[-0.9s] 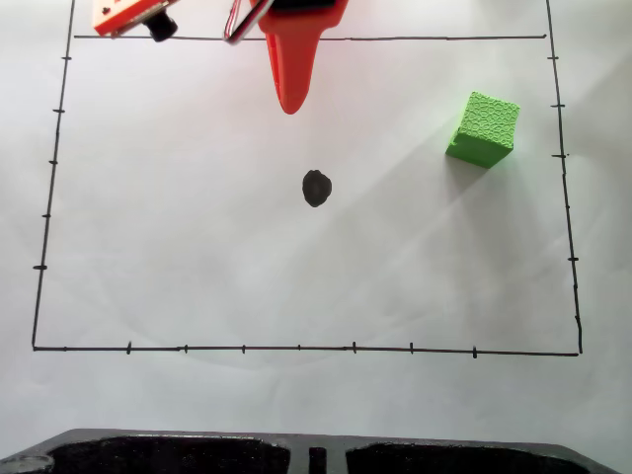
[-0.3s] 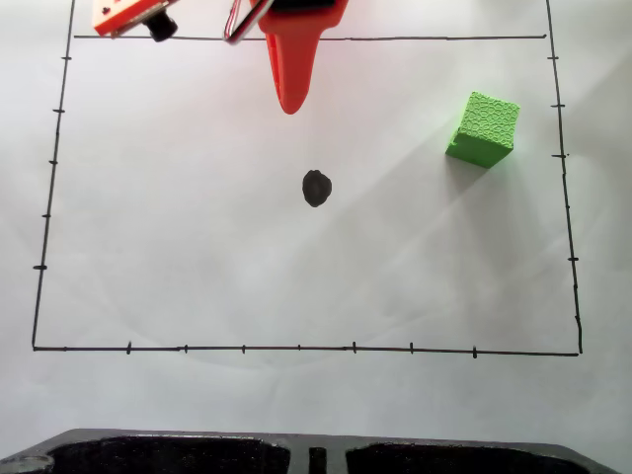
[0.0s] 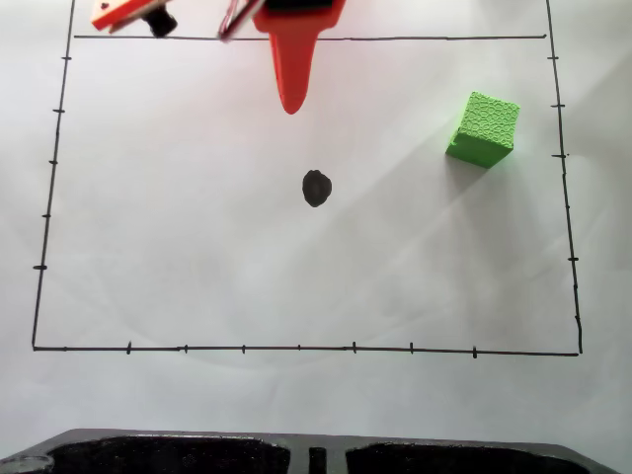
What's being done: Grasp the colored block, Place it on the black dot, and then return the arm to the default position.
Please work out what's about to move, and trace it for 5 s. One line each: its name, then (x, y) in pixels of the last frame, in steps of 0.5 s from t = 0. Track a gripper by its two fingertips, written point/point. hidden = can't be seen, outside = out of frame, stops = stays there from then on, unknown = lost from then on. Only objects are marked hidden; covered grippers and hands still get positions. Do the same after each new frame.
orange robot gripper: (292, 112)/(289, 107) (319, 111)/(317, 106) (431, 92)/(429, 86) (472, 84)/(472, 74) (483, 109)/(492, 74) (482, 150)/(501, 84) (480, 171)/(504, 87) (480, 175)/(505, 87) (476, 169)/(501, 89) (473, 161)/(493, 97) (474, 155)/(487, 110)

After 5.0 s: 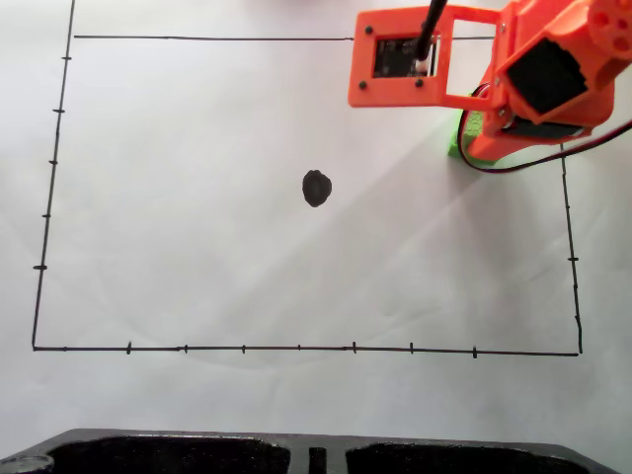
green textured block: (483, 130) (426, 142) (369, 162) (329, 180) (322, 186) stops
orange robot gripper: (474, 155)/(487, 110) (425, 171)/(427, 123) (373, 191)/(366, 143) (334, 211)/(325, 162) (326, 220)/(316, 166) (325, 219)/(313, 155) (330, 211)/(315, 137) (325, 184)/(309, 115) (283, 89)/(276, 74) (278, 89)/(274, 84) (281, 118)/(278, 112)

